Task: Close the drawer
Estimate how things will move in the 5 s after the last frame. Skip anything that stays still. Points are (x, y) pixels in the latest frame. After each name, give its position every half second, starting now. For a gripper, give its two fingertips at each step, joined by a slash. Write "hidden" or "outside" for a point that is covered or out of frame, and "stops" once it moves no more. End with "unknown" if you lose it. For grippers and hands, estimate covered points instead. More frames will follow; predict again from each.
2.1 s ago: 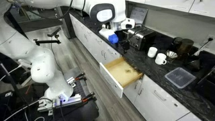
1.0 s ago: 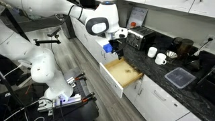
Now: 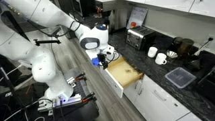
white-fronted wooden drawer: (120, 75) (120, 75) (120, 75) (120, 75) (120, 75) (120, 75) (120, 75) (120, 75) (121, 75) (123, 74) (125, 74)
gripper: (105, 69)/(100, 62) (101, 74)/(97, 67) (100, 78)/(96, 71) (102, 80)/(98, 73) (103, 80)/(99, 73) (103, 80)/(99, 73) (104, 79)/(99, 73) (106, 80)/(101, 75) (108, 81)/(103, 76) (111, 80)/(105, 76) (113, 79)/(107, 75)

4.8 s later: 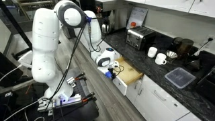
white-fronted wooden drawer: (124, 74) (126, 73) (127, 72) (129, 72) (131, 71) (132, 71) (134, 70) (135, 70) stops
gripper: (112, 80)/(106, 75) (115, 78)/(109, 74) (118, 76)/(112, 73) (120, 75)/(113, 71) (122, 73)/(116, 70) (125, 72)/(118, 69) (126, 71)/(120, 68) (129, 70)/(123, 67) (131, 68)/(125, 66) (131, 68)/(124, 65) (125, 70)/(118, 66)

